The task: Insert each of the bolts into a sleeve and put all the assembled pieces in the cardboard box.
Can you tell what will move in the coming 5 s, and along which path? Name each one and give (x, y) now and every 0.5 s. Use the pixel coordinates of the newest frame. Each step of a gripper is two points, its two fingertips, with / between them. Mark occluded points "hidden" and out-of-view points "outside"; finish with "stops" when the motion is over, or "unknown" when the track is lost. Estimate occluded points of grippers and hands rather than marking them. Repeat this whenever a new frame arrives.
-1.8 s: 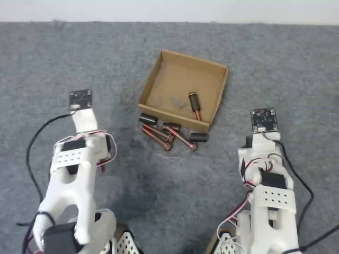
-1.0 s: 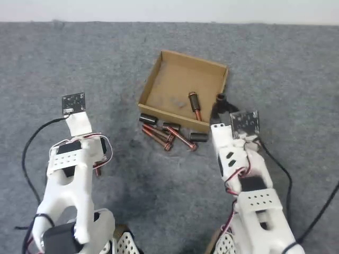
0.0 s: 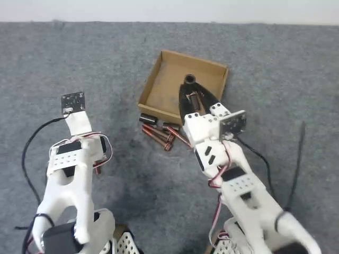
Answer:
copper bolt: (95, 159) (95, 158) (95, 157) (95, 155) (99, 119) (122, 97) (135, 105) (143, 115) (150, 122) (150, 126) (154, 130)
black sleeve: (190, 83) (171, 109) (157, 133) (161, 138) stops
left gripper: (90, 150)/(97, 148) (90, 148)/(97, 147) (90, 147)/(96, 146) (90, 145)/(96, 143) (95, 110)/(101, 109) (117, 89)/(125, 89) (131, 96)/(140, 97) (140, 106)/(149, 107) (149, 112)/(158, 114) (150, 116)/(159, 117) (153, 121)/(162, 123)
right gripper: (184, 85)/(196, 83) (166, 112)/(177, 107) (153, 137)/(163, 130) (157, 142)/(167, 135) stops

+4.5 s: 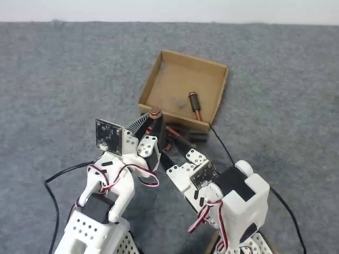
copper bolt: (150, 126) (154, 130) (159, 134) (163, 138) (165, 138) (167, 137) (168, 136) (169, 135) stops
black sleeve: (162, 139) (164, 138) (165, 137) (167, 136) (168, 135) (168, 134) (169, 133) (170, 132) stops
left gripper: (150, 116)/(159, 117) (153, 121)/(162, 123) (157, 126)/(166, 128) (160, 131)/(169, 134) (163, 132)/(180, 138) (161, 130)/(184, 136) (148, 122)/(167, 125) (131, 112)/(141, 113) (116, 105)/(120, 105) (110, 113)/(114, 113) (105, 121)/(108, 121)
right gripper: (157, 143)/(168, 136) (159, 142)/(170, 135) (161, 140)/(172, 134) (163, 139)/(174, 132) (164, 139)/(175, 132) (164, 138)/(175, 131) (165, 137)/(176, 130) (166, 136)/(177, 129) stops

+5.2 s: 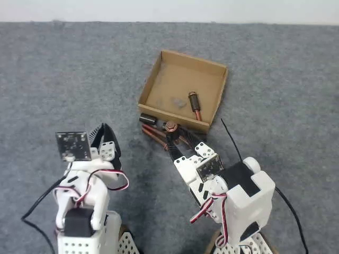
copper bolt: (171, 134) (183, 122) (195, 110) (203, 96) (206, 79) (205, 81) hidden hidden hidden hidden (206, 99)
black sleeve: (171, 131) (183, 120) (195, 108) (203, 94) (205, 76) (203, 76) hidden hidden hidden hidden (205, 94)
left gripper: (102, 124)/(105, 124) (96, 132)/(99, 132) (89, 141)/(92, 141) (85, 146)/(88, 146) stops
right gripper: (167, 135)/(178, 128) (178, 123)/(190, 117) (189, 110)/(202, 106) (197, 96)/(209, 92) (200, 78)/(211, 75) (198, 78)/(208, 75) (197, 86)/(208, 83) (198, 92)/(211, 89) (199, 98)/(214, 94) (199, 111)/(212, 105) (199, 123)/(210, 117)

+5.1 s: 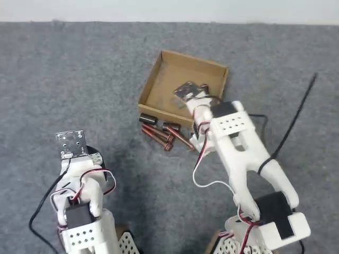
copper bolt: (182, 139) (182, 139) (182, 139) hidden (180, 148) (180, 148) (180, 149) (179, 149) (178, 150) (181, 149) (181, 148)
right gripper: (198, 126)/(209, 119) (196, 130)/(207, 123) (187, 138)/(196, 129) (179, 144)/(187, 133) (184, 143)/(193, 132) (187, 145)/(195, 133) (189, 147)/(197, 135) (189, 147)/(197, 135) (192, 148)/(200, 136) (198, 155)/(207, 144) (203, 154)/(211, 144)

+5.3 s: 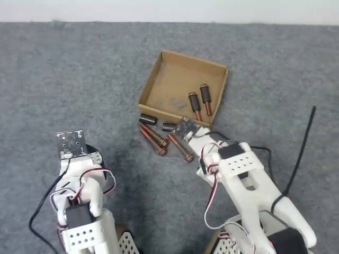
left gripper: (85, 146)/(88, 145) (85, 146)/(88, 145) (85, 146)/(88, 145) (85, 146)/(88, 145) (85, 146)/(88, 145) (91, 146)/(94, 146) (120, 151)/(123, 153) (141, 149)/(144, 155) (158, 145)/(160, 157) (168, 140)/(169, 156) (176, 140)/(178, 154)
right gripper: (203, 153)/(210, 144) (203, 154)/(209, 146) (203, 153)/(209, 144) (228, 153)/(236, 149) (253, 154)/(263, 153) stops

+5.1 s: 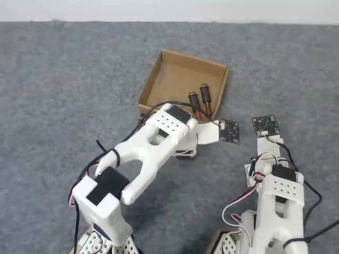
copper bolt: hidden hidden hidden hidden (157, 143) (130, 153) (120, 156) (119, 156) (119, 155) (119, 154) (119, 152)
left gripper: (178, 140)/(180, 153) (182, 144)/(183, 153) (189, 145)/(191, 152) (190, 141)/(194, 146) (158, 132)/(164, 134) (128, 143)/(135, 144) (115, 146)/(122, 145) (114, 146)/(121, 145) (114, 145)/(121, 144) (113, 144)/(120, 143) (113, 143)/(120, 141)

